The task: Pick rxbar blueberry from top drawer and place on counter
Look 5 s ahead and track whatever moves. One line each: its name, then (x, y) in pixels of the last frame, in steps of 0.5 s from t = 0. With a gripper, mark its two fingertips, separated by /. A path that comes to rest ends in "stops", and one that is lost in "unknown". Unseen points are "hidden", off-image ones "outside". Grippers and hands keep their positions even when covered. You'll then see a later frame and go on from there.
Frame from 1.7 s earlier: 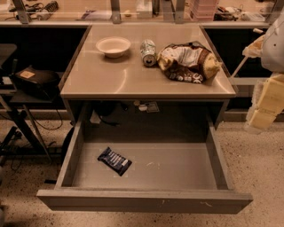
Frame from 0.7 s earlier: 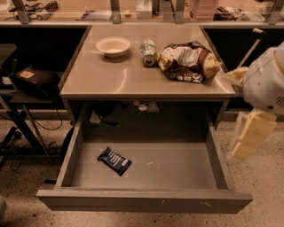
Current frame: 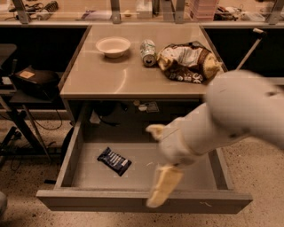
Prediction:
robot gripper with yellow fingers: (152, 205)/(146, 129) (127, 222)/(118, 153) (121, 207)/(115, 145) (125, 178)/(125, 121) (129, 149)/(135, 97) (121, 160)/(129, 112) (113, 171)/(122, 126) (114, 173)/(123, 128) (112, 175)/(120, 131) (109, 176)/(117, 134) (108, 180)/(116, 137)

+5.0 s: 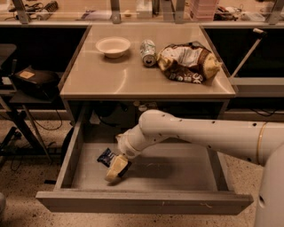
dark blue rxbar blueberry bar: (114, 162) (114, 163) (114, 164) (114, 155) (114, 151) stops
robot gripper with yellow fingers: (108, 180)/(116, 137) (110, 177)/(117, 135) (112, 174)/(118, 133) (111, 162)/(114, 144) (112, 155)/(113, 148) (113, 150)/(113, 147) (113, 148)/(113, 145) (113, 148)/(113, 145) (112, 159)/(117, 134) (112, 171)/(122, 122) (111, 171)/(122, 122)

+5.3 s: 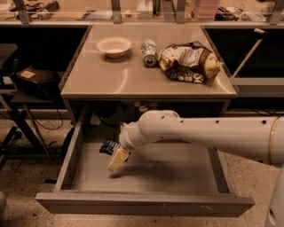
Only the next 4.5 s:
robot gripper with yellow fingers: (110, 170)/(121, 124) (109, 167)/(119, 127) (108, 159)/(114, 135) (109, 150)/(111, 142) (110, 149)/(111, 144) (108, 145)/(109, 140) (106, 138)/(106, 132) (104, 136)/(105, 129) (104, 136)/(105, 129) (102, 145)/(106, 121)

